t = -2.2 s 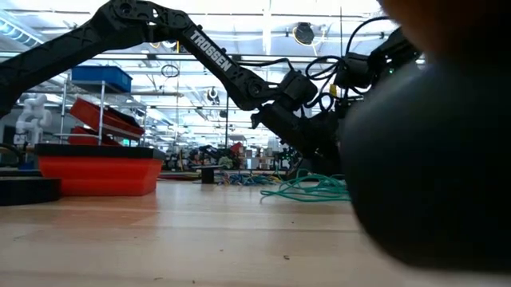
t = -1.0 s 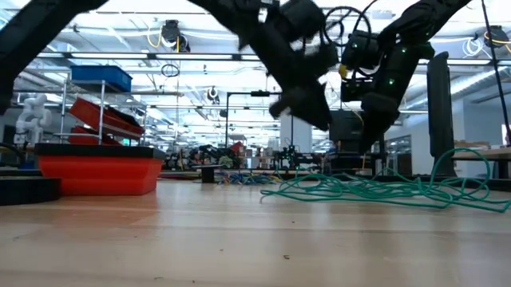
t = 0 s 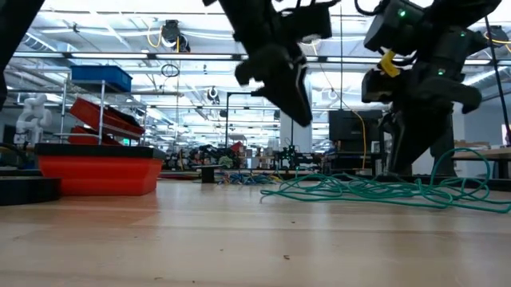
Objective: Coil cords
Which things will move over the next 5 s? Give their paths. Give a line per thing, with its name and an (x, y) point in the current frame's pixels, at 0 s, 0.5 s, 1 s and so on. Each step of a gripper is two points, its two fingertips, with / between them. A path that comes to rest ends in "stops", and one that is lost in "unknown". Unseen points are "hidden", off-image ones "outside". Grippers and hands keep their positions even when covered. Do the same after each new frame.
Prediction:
robot's left gripper: (310, 119)/(305, 124) (309, 158)/(308, 167) (270, 87)/(273, 91) (245, 83)/(248, 78) (240, 91)/(242, 86) (240, 114)/(243, 112) (249, 87)/(253, 86) (250, 73)/(255, 70) (249, 60)/(255, 56) stops
robot's right gripper: (397, 171)/(393, 172) (382, 159)/(378, 160) (315, 107)/(315, 108) (308, 109)/(308, 110) (285, 111)/(285, 110) (262, 139)/(263, 139) (256, 147)/(257, 145) (255, 143)/(257, 145) (254, 138)/(257, 141) stops

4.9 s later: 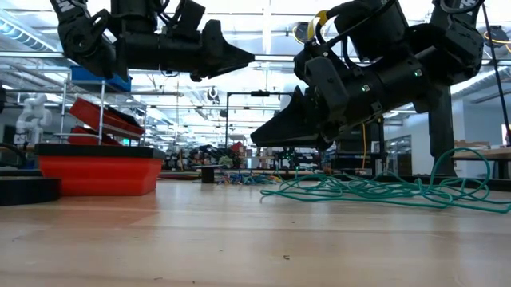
robot's left gripper: (249, 62)/(255, 58) (249, 57)/(255, 52) (254, 48)/(259, 43) (248, 63)/(255, 59) (256, 6)/outside (265, 59)/(267, 55) (266, 57)/(267, 52) (266, 57)/(267, 52) (266, 57)/(267, 52) (265, 55)/(267, 50) (252, 30)/(253, 23)
robot's right gripper: (255, 139)/(257, 142) (240, 55)/(240, 66) (286, 2)/(285, 12) (313, 21)/(315, 29) (312, 1)/(314, 9) (280, 5)/(282, 11) (277, 7)/(280, 14) outside/(275, 5) stops

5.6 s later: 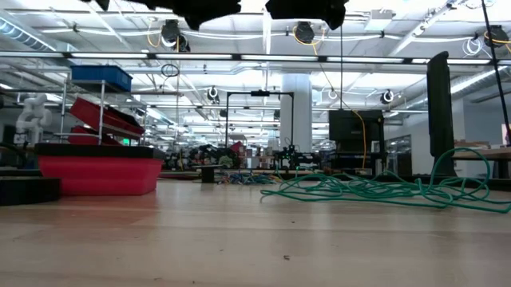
robot's left gripper: (242, 8)/outside outside outside outside outside outside (237, 17)/(238, 12) (237, 24)/(237, 16) outside outside outside
robot's right gripper: (270, 11)/(273, 17) (274, 34)/(277, 38) (297, 78)/(300, 79) (319, 92)/(321, 93) (285, 19)/(286, 25) outside outside (328, 17)/(331, 18) (329, 44)/(331, 46) (295, 63)/(296, 65) (270, 36)/(271, 40)

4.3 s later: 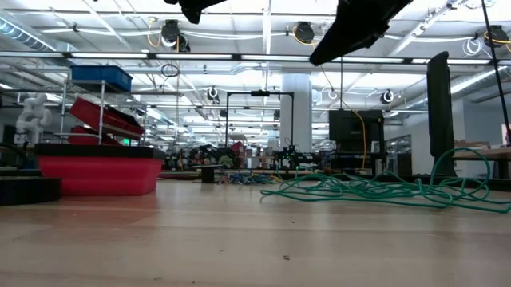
robot's left gripper: outside outside outside (236, 11)/(234, 3) (232, 38)/(231, 34) (225, 59)/(224, 56) (218, 65)/(215, 59) (200, 77)/(198, 73) (200, 103)/(198, 102) (211, 149)/(209, 151) (210, 154)/(205, 155)
robot's right gripper: (313, 63)/(314, 64) (276, 46)/(277, 49) (263, 26)/(264, 30) (259, 16)/(261, 21) (275, 22)/(278, 26) (305, 71)/(307, 72) (331, 89)/(332, 91) (313, 57)/(313, 62) (291, 98)/(291, 100) (302, 133)/(302, 131) (302, 134)/(301, 131)

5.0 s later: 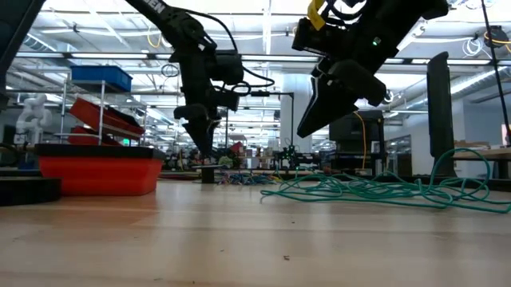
black spool: (208, 174) (208, 174) (207, 174) (205, 174) (211, 151) (217, 128) (223, 105) hidden hidden hidden hidden
green cord: (388, 187) (388, 187) (388, 187) (388, 187) (386, 186) (385, 185) (383, 184) (384, 182) (384, 180) stops
robot's left gripper: (210, 154)/(205, 155) (210, 160)/(201, 160) (204, 175)/(197, 177) (203, 175)/(199, 176) (204, 173)/(200, 175) (218, 141)/(215, 144) (225, 104)/(223, 109) (233, 56)/(232, 61) (238, 8)/(239, 10) outside outside
robot's right gripper: (302, 134)/(301, 131) (299, 132)/(299, 130) (302, 140)/(301, 137) (303, 149)/(303, 146) (300, 136)/(301, 134) (296, 122)/(299, 120) (284, 109)/(288, 108) (283, 83)/(287, 83) (289, 41)/(291, 44) (299, 51)/(299, 54) (301, 34)/(299, 40)

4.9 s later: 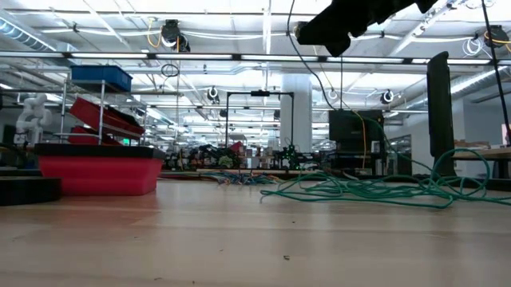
robot's right gripper: (301, 37)/(299, 42) (292, 53)/(291, 57) (292, 58)/(289, 63) (292, 58)/(291, 64) (292, 58)/(291, 64) (271, 20)/(270, 29) (282, 39)/(280, 46) (297, 50)/(294, 57) (285, 48)/(285, 48) (261, 57)/(261, 57) (267, 71)/(267, 71)

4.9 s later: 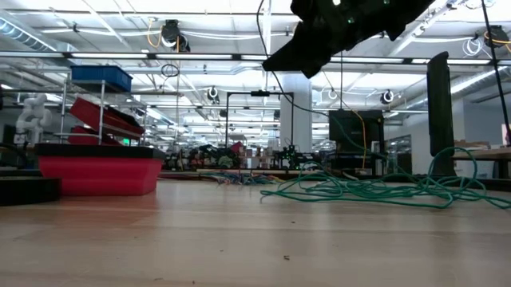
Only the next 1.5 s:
robot's left gripper: outside outside (258, 14)/(254, 8) (255, 35)/(254, 34)
robot's right gripper: (265, 68)/(265, 68) (274, 74)/(274, 74) (290, 50)/(290, 50) (300, 41)/(300, 41)

